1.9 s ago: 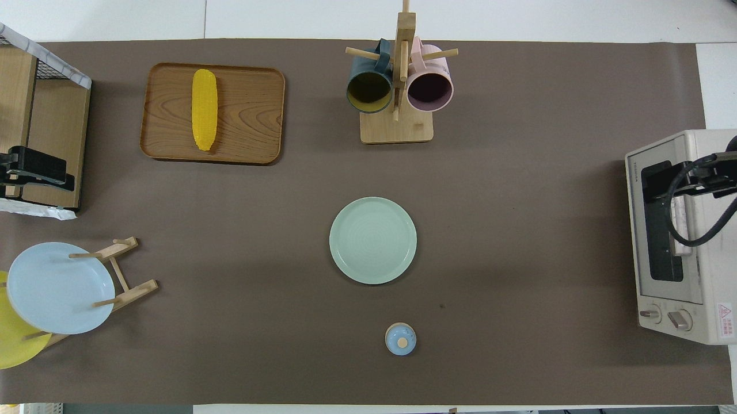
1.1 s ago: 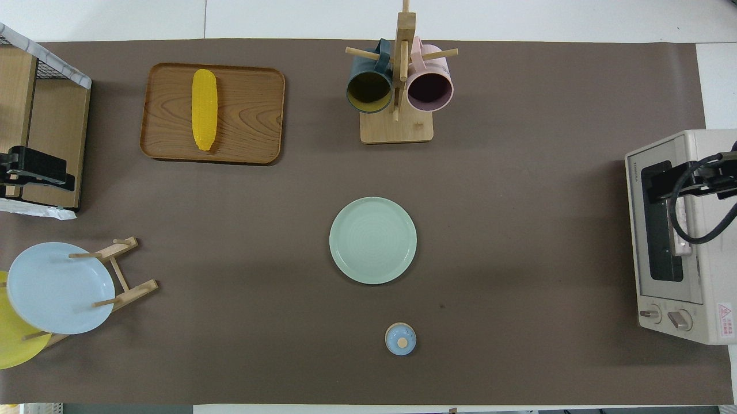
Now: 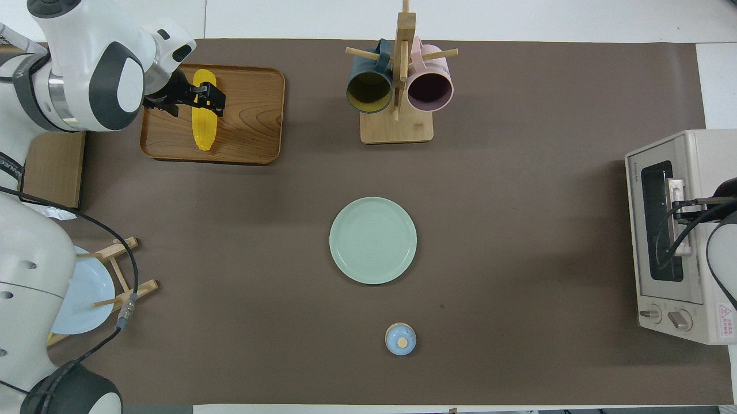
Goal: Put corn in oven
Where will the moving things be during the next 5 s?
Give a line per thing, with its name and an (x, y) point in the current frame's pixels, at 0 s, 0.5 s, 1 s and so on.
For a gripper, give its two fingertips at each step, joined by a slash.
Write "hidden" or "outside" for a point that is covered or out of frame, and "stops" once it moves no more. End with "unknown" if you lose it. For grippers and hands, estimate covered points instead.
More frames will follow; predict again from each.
yellow corn cob: (204, 109) (204, 109) (204, 109) (205, 109) (221, 120) (273, 157) (349, 217) (361, 227) (374, 244) stops
oven door with glass window: (664, 219) (664, 219) (658, 219) (636, 220) (614, 223) (601, 225) stops
robot's left gripper: (217, 110)/(175, 110) (213, 99)/(174, 98) (222, 104)/(184, 103) (216, 105)/(194, 104) (217, 99)/(192, 101) (296, 163)/(268, 167) (363, 202)/(337, 204) (381, 221)/(357, 222) (385, 233)/(362, 233) (369, 215)/(328, 219) (247, 165)/(199, 172)
robot's right gripper: (683, 219)/(683, 219) (684, 221)/(683, 221) (664, 221)/(664, 221) (624, 222)/(623, 222) (571, 221)/(571, 221) (557, 222)/(557, 222) (546, 222)/(546, 222) (498, 223)/(498, 223) (500, 212)/(492, 212) (514, 213)/(474, 211) (455, 213)/(409, 213)

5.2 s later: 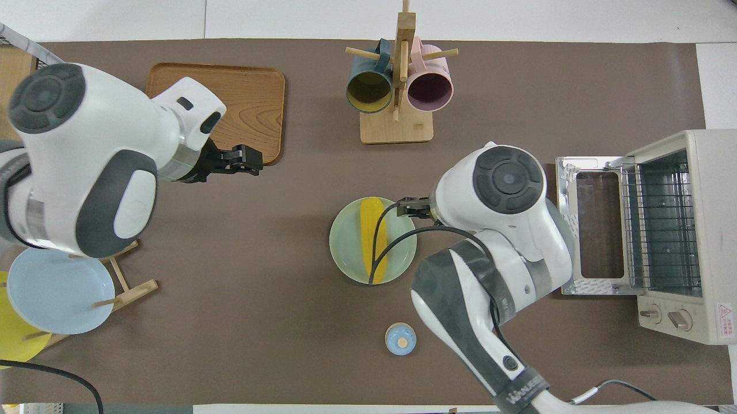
yellow corn cob: (373, 239) (373, 239) (373, 239) (401, 224) (449, 199) (521, 190) hidden hidden hidden hidden (668, 217)
light green plate: (373, 240) (373, 240) (373, 240) (399, 226) (444, 202) (517, 195) hidden hidden hidden hidden (673, 228)
robot's left gripper: (186, 160)/(135, 166) (112, 192)/(50, 194) (101, 192)/(38, 194) (113, 174)/(53, 177) (115, 171)/(56, 174) (117, 164)/(58, 168) (118, 169)/(59, 173) (112, 178)/(51, 182) stops
robot's right gripper: (390, 225)/(342, 221) (339, 243)/(297, 241) (336, 249)/(318, 248) (339, 248)/(337, 248) (393, 210)/(392, 210) (512, 207)/(511, 207) (602, 212)/(601, 212) (625, 217)/(624, 217) (628, 222)/(606, 223) (553, 213)/(549, 213) (544, 227)/(543, 227)

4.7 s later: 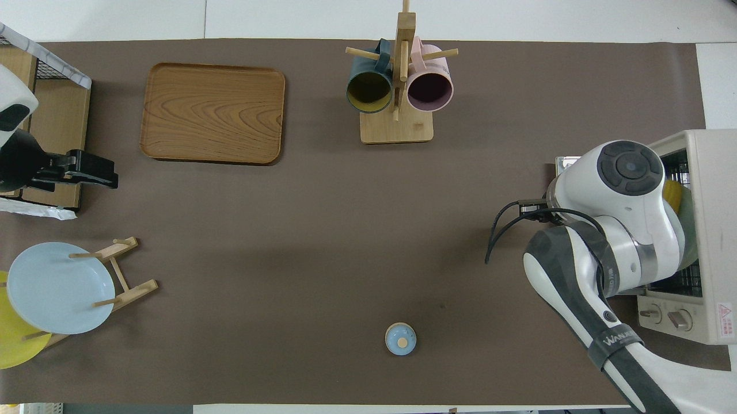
oven door with glass window: (597, 225) (597, 225) (597, 225) (597, 225) (598, 225) (619, 223) (651, 219) (664, 219) stops
robot's right gripper: (542, 218)/(542, 218) (545, 229)/(545, 229) (547, 232)/(547, 232) (549, 233)/(549, 233) (554, 232)/(553, 232) (593, 223)/(593, 223) (672, 214)/(671, 215) (688, 204)/(685, 204) (678, 196)/(663, 198) (705, 194)/(646, 202) (700, 188)/(635, 199)

